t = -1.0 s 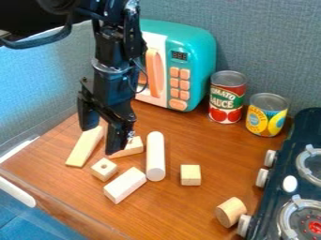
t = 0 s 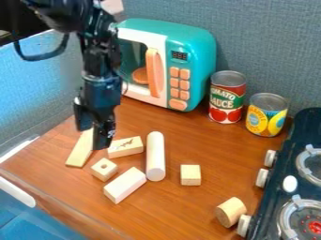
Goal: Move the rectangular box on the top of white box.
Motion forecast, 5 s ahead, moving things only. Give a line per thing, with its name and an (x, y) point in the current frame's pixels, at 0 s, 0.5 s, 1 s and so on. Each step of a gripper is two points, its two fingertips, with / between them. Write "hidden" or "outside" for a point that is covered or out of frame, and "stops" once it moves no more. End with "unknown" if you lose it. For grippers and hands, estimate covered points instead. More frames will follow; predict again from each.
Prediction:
rectangular wooden block with red logo: (125, 147) (125, 147) (125, 147) (119, 144) (111, 145) (111, 132) (117, 163) (118, 170) (122, 176) (123, 181) (123, 181)
black robot gripper: (84, 129)/(101, 148) (108, 129)/(119, 147) (117, 132)/(129, 149) (113, 137)/(123, 151) (103, 136)/(116, 150) (101, 122)/(118, 142) (108, 157)/(125, 173) (109, 164)/(126, 180) (112, 171)/(130, 188) (110, 176)/(137, 194) (106, 165)/(134, 185)

